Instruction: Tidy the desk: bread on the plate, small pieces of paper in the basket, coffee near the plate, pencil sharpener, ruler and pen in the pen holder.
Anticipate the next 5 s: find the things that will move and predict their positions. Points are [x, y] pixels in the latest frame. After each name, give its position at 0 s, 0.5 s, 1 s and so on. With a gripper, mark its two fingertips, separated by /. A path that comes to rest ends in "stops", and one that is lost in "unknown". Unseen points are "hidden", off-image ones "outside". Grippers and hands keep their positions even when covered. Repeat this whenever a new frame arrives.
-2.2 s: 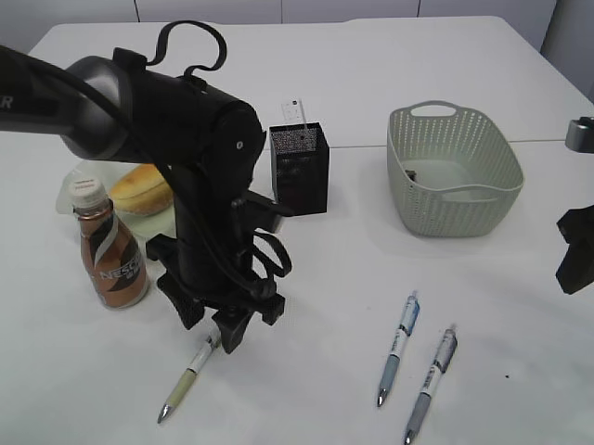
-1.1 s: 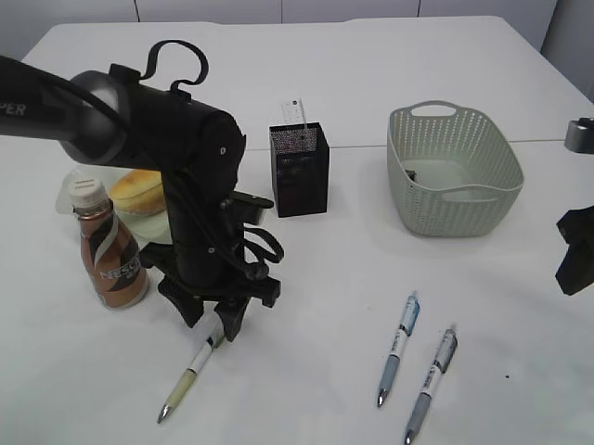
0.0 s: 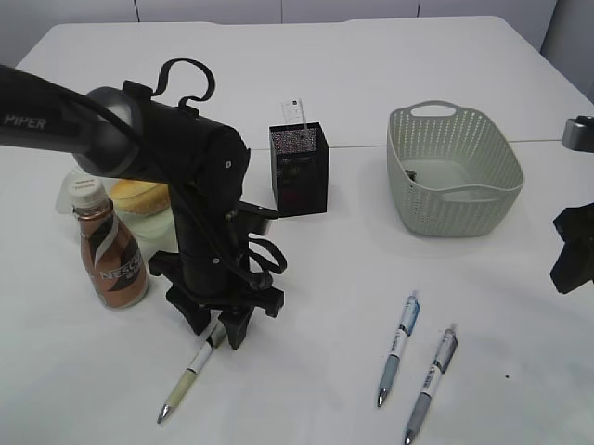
white pen with yellow-green grip: [192, 372] [192, 372] [192, 372] [192, 372] [191, 373] [203, 335] [225, 262] [273, 167] [320, 82] [311, 87] [302, 92]
robot's left gripper: [207, 330]/[237, 341] [208, 329]/[237, 341] [212, 334]/[237, 344] [222, 336]/[230, 339] [220, 338]/[227, 341] [227, 307]/[235, 310] [244, 223]/[252, 226] [280, 134]/[289, 137] [333, 49]/[341, 51] [290, 64]/[298, 64] [301, 51]/[309, 52]
robot's right gripper: [562, 283]/outside [558, 282]/[592, 282] [553, 280]/[588, 281] [553, 279]/[588, 280] [552, 266]/[587, 266] [545, 262]/[579, 264] [544, 262]/[577, 263] [544, 262]/[577, 263] [543, 258]/[575, 257] [546, 265]/[578, 263] [546, 266]/[578, 264]

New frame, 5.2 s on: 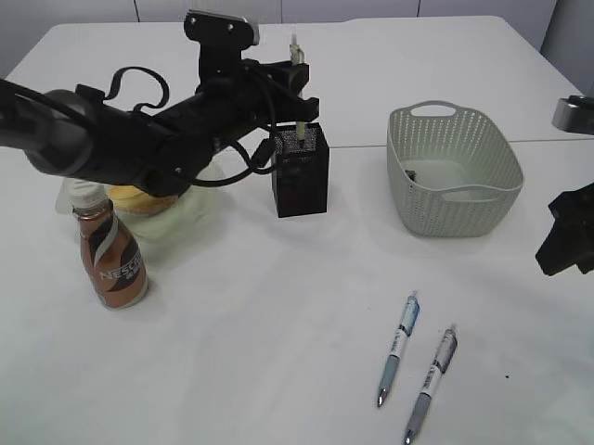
white pen with yellow-green grip: [299, 95] [297, 112] [304, 151] [301, 159] hidden hidden hidden hidden hidden hidden hidden
robot's left gripper: [304, 73]/[312, 74] [302, 95]/[311, 97] [291, 91]/[318, 97] [284, 56]/[312, 64] [315, 112]/[342, 125] [314, 260]/[342, 271] [320, 304]/[347, 319] [376, 322]/[401, 339] [387, 342]/[408, 358] [397, 327]/[417, 341] [406, 318]/[426, 332]
robot's right gripper: [546, 266]/[578, 264] [546, 265]/[578, 263] [546, 264]/[578, 262] [546, 264]/[578, 262] [547, 272]/[579, 271] [549, 281]/[582, 281] [540, 278]/[573, 281] [540, 251]/[575, 258] [582, 199]/outside [580, 189]/outside [580, 189]/outside

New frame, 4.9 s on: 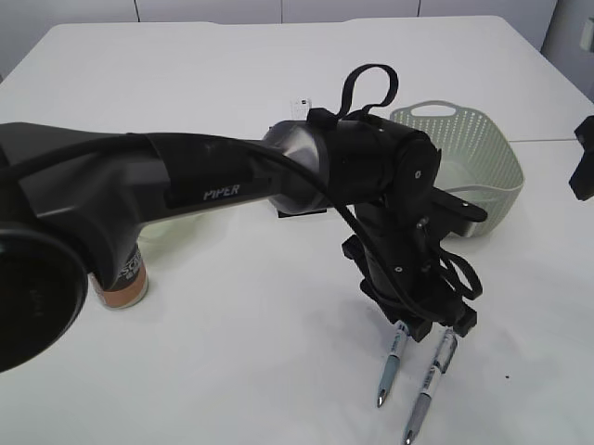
blue pen: [398, 349] [398, 349] [396, 351] [393, 353] [391, 341] [377, 303] [363, 264] hidden hidden hidden hidden
robot's left gripper: [405, 319]/[425, 333] [405, 324]/[423, 338] [399, 335]/[416, 349] [391, 354]/[396, 358] [392, 346]/[397, 350] [386, 296]/[391, 298] [351, 233]/[356, 236] [274, 119]/[279, 121] outside outside outside
robot's right gripper: [580, 189]/outside [580, 189]/outside [580, 189]/outside [580, 189]/outside [574, 189]/outside [562, 171]/outside [567, 171]/outside [569, 167]/outside [564, 165]/outside [564, 163]/outside [571, 163]/outside

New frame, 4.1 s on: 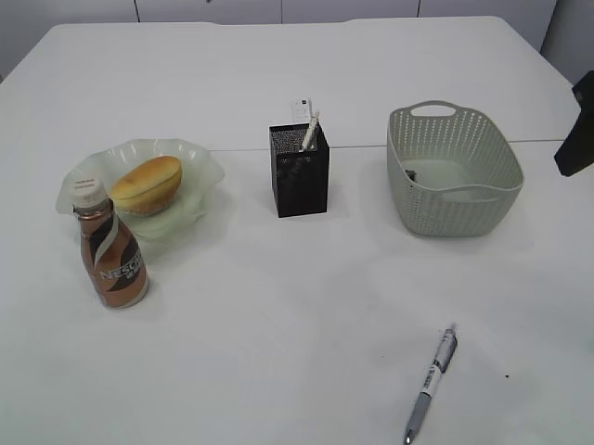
blue pen: hidden hidden hidden [309, 55] [305, 77] [291, 96] [285, 124] [282, 141] [283, 145] stops
robot's left gripper: outside outside outside [317, 55]/[321, 56] [312, 91]/[316, 91] [299, 108]/[303, 109] [295, 115]/[300, 116] [283, 121]/[302, 120] [283, 82]/[304, 86] [252, 34]/[274, 40] [76, 45]/[104, 48]
robot's right gripper: [564, 165]/outside [564, 162]/outside [570, 161]/outside [571, 161]/outside [571, 160]/outside [571, 160]/outside [570, 159]/outside [570, 159]/outside [553, 153]/[589, 159] [546, 156]/[582, 164] [539, 142]/[576, 151]

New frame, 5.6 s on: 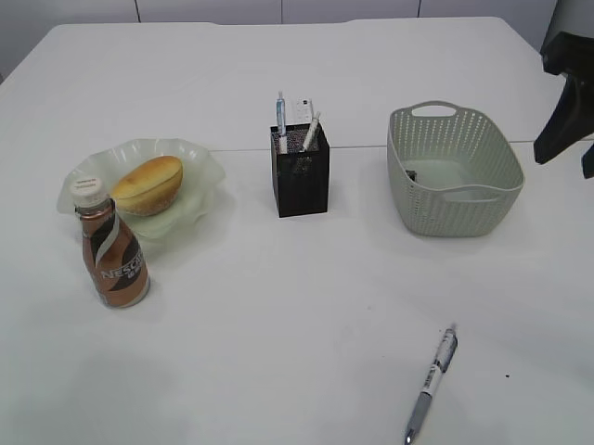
robot's right gripper: [540, 152]/[583, 165] [542, 162]/outside [516, 181]/[581, 203] [451, 264]/[510, 287] [435, 339]/[484, 360] [424, 357]/[466, 374] [423, 357]/[465, 374] [415, 343]/[455, 360] [417, 367]/[458, 384] [413, 371]/[453, 388] [412, 369]/[452, 387]

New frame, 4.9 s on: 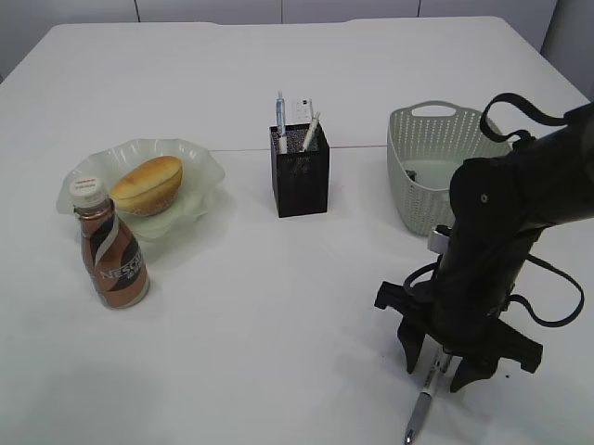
grey pen: [431, 385] [431, 385] [431, 385] [434, 386] [438, 387] [429, 367] [407, 291] [379, 191] [351, 92] [324, 56] [307, 67]
robot's right gripper: [412, 369]/[452, 387] [413, 370]/[453, 388] [420, 379]/[461, 396] [425, 381]/[456, 394] [436, 390]/[445, 393] [424, 366]/[432, 367] [398, 286]/[405, 285] [382, 116]/[389, 114] [345, 74]/[351, 71] [320, 51]/[326, 49] [302, 66]/[307, 64]

